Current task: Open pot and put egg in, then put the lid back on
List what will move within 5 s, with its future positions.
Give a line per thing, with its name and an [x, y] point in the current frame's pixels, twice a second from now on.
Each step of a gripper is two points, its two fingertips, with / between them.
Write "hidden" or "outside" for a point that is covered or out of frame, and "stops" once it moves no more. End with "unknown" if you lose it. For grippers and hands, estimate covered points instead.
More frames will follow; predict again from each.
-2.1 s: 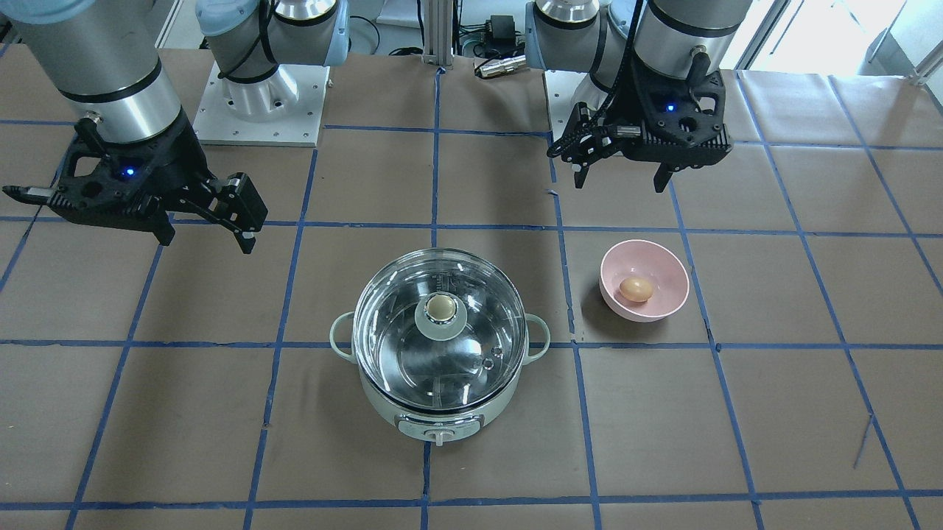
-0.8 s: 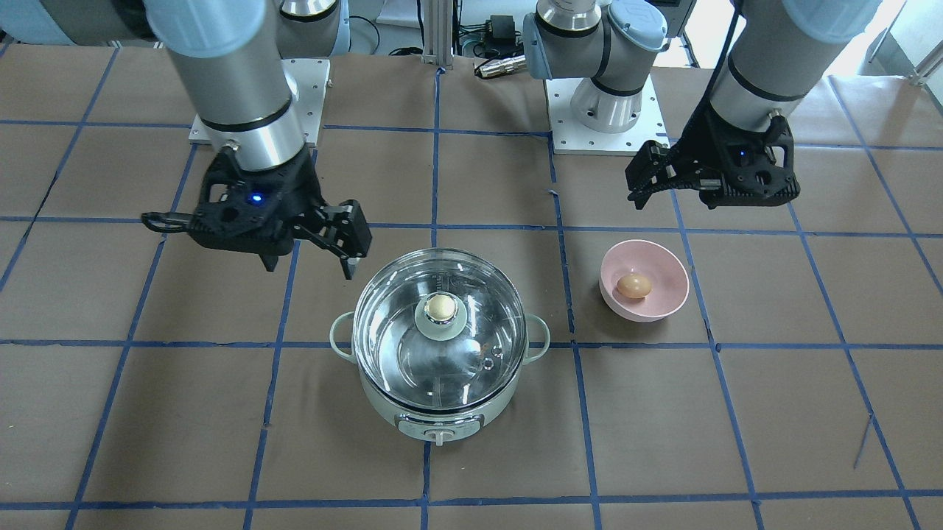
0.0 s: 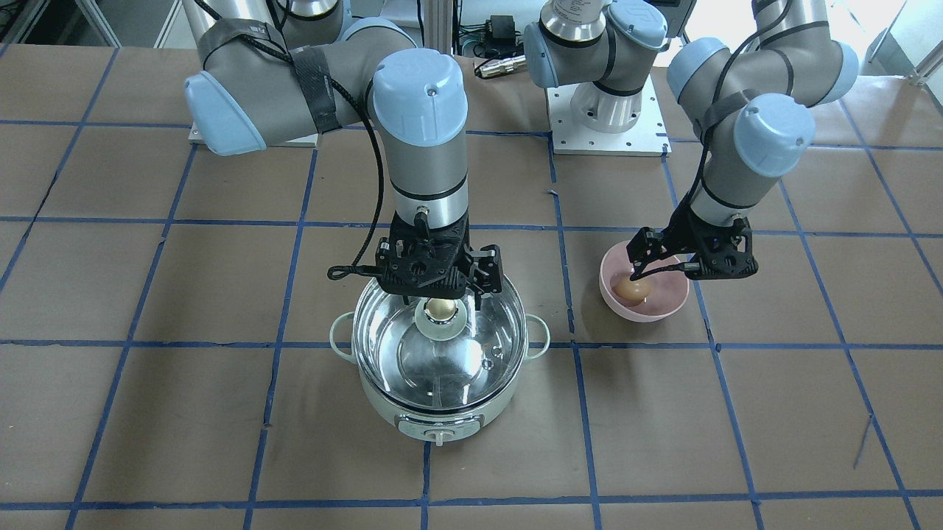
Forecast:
glass pot lid with knob: [439, 327] [439, 327] [439, 327] [421, 325] [326, 315] [231, 305] [195, 302] [190, 303] stops
robot's left gripper: [688, 267]/[637, 269] [666, 270]/[619, 273] [663, 271]/[616, 274] [661, 273]/[614, 275] [663, 275]/[617, 278] [661, 278]/[616, 281] [659, 280]/[615, 282] [658, 280]/[614, 282] [656, 280]/[613, 282] [650, 281]/[616, 283] [648, 282]/[618, 284]
robot's right gripper: [476, 309]/[413, 303] [472, 313]/[414, 310] [460, 317]/[426, 315] [453, 316]/[417, 314] [356, 307]/[316, 304] [231, 286]/[188, 283] [209, 284]/[166, 283] stops

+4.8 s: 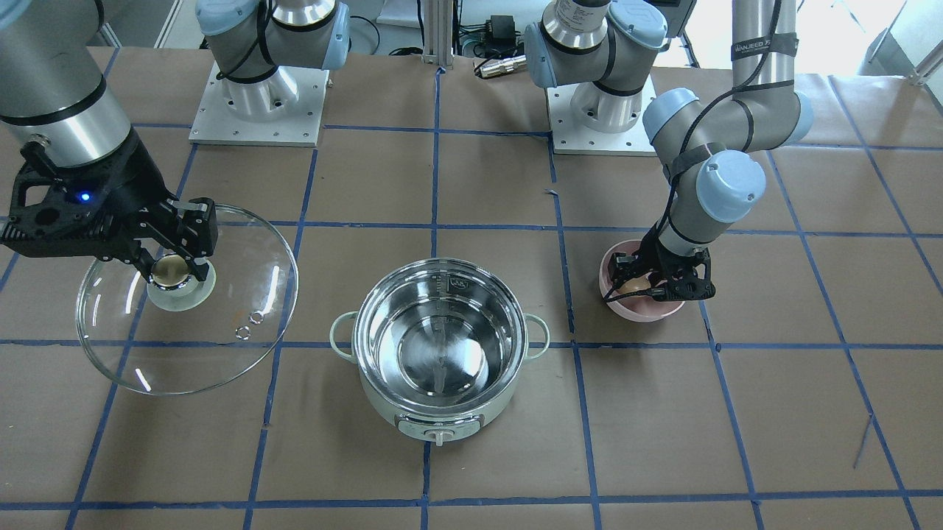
glass pot lid with knob: [187, 300] [188, 300] [190, 299] [190, 298] [190, 297] [190, 297] [190, 297] [190, 297] [191, 297] [191, 297] [239, 300]
brown egg: [635, 287] [638, 286] [640, 286] [648, 280] [652, 274] [570, 304] [489, 334] [451, 347] stops
robot's left gripper: [648, 282]/[618, 284] [648, 282]/[618, 284] [651, 284]/[620, 286] [664, 279]/[631, 281] [661, 263]/[623, 264] [561, 297]/[518, 294] [486, 334]/[446, 331] [469, 343]/[431, 339] [468, 343]/[430, 338] [476, 340]/[424, 334] [503, 294]/[440, 286]

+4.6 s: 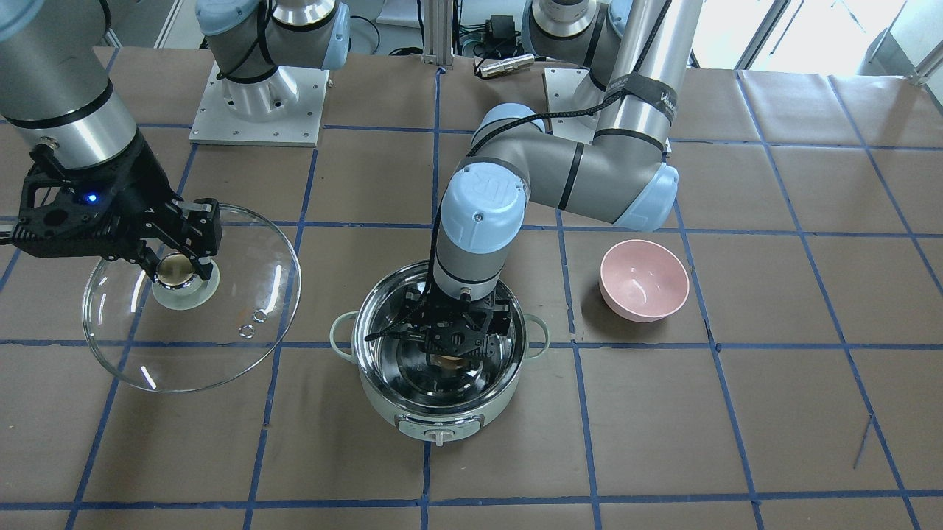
glass pot lid with knob: [192, 297] [257, 301] [323, 305] [394, 317] [442, 327] stops
robot's left gripper: [479, 336]/[423, 329] [522, 268]/[457, 260] [617, 181]/[548, 179] [659, 183]/[589, 183] stops
robot's right gripper: [209, 279]/[166, 281] [225, 274]/[183, 275] [316, 282]/[277, 281] [437, 306]/[401, 303] [471, 315]/[437, 312] [471, 316]/[437, 315] [464, 317]/[430, 318] stops

